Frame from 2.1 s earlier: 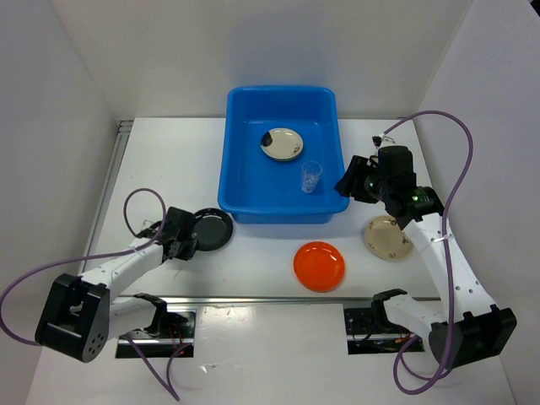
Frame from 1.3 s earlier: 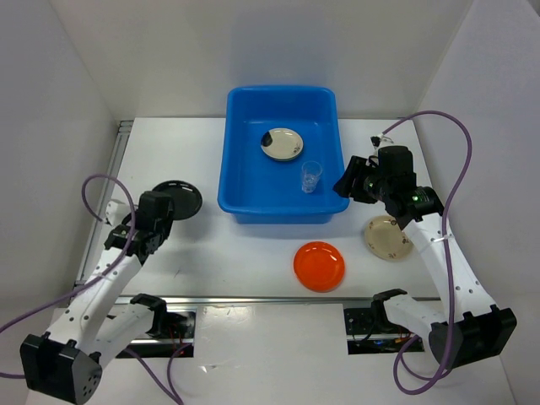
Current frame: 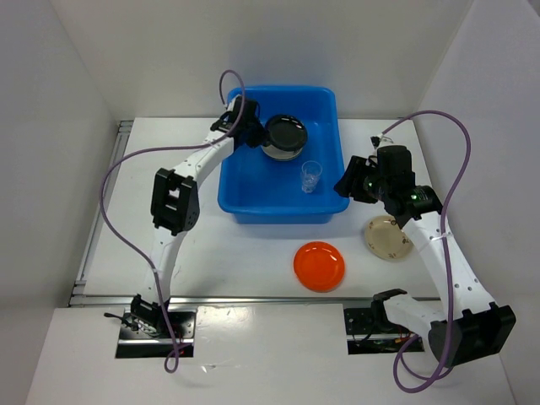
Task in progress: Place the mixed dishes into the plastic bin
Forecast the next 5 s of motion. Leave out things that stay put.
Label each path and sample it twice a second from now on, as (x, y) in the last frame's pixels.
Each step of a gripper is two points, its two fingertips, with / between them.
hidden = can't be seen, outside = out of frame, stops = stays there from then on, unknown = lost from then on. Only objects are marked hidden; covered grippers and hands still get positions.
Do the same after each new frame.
orange plate: (319, 266) (319, 266) (319, 266) (319, 266) (319, 266) (320, 266) (326, 267) (330, 267) (319, 237) (291, 161) (285, 132)
robot's left gripper: (268, 138)/(268, 138) (266, 147)/(272, 142) (265, 121)/(280, 108) (259, 170)/(274, 161) (243, 271)/(258, 268) (253, 273)/(268, 268) (293, 280)/(307, 274) (308, 277)/(308, 277) (306, 255)/(306, 255) (265, 155)/(265, 155) (268, 146)/(268, 146)
robot's right gripper: (335, 187)/(350, 190) (337, 188)/(352, 191) (337, 192)/(352, 196) (339, 194)/(354, 198) (344, 180)/(358, 186) (344, 180)/(358, 187) (345, 183)/(359, 189) (345, 189)/(359, 194) (349, 181)/(363, 187) (359, 171)/(372, 177) (346, 189)/(359, 195)

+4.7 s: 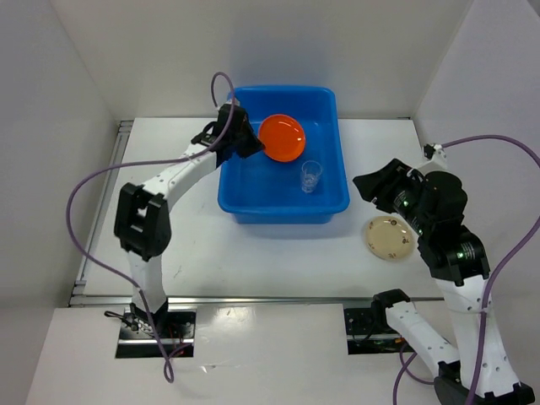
orange plate: (282, 138) (287, 127) (284, 129) (282, 134) (280, 140) stops
beige patterned plate: (389, 237) (389, 237) (389, 237) (389, 237) (389, 237) (389, 237) (389, 237) (389, 238) (390, 239) (396, 243) (388, 202)
robot's left gripper: (264, 147)/(264, 147) (271, 136)/(271, 136) (269, 138)/(269, 138) (260, 156)/(271, 148) (248, 140)/(270, 127) (250, 136)/(273, 129) (271, 219)/(292, 221) (265, 220)/(286, 222) (262, 217)/(282, 217) stops
robot's right gripper: (355, 177)/(368, 183) (345, 189)/(357, 195) (346, 189)/(357, 196) (345, 189)/(357, 195) (350, 182)/(364, 191) (362, 199)/(377, 209) (379, 216)/(391, 225) (373, 213)/(384, 221) (371, 219)/(381, 226) (386, 229)/(386, 229) (393, 197)/(393, 197)

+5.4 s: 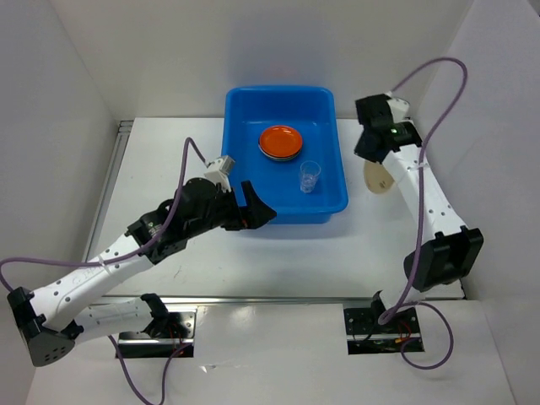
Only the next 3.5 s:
beige patterned plate: (381, 172) (341, 139) hidden (278, 130) (282, 135) (285, 140) stops
robot's left gripper: (251, 213)/(274, 212) (239, 211)/(264, 207) (238, 217)/(263, 211) (232, 224)/(256, 216) (232, 227)/(256, 218) (234, 229)/(258, 220) (231, 227)/(255, 219) (201, 220)/(225, 214)
robot's right gripper: (370, 154)/(370, 154) (326, 124)/(326, 124) (272, 115)/(272, 115) (268, 137)/(268, 137) (271, 139)/(271, 139) (263, 152)/(269, 148) (252, 130)/(275, 123) (321, 164)/(351, 168)

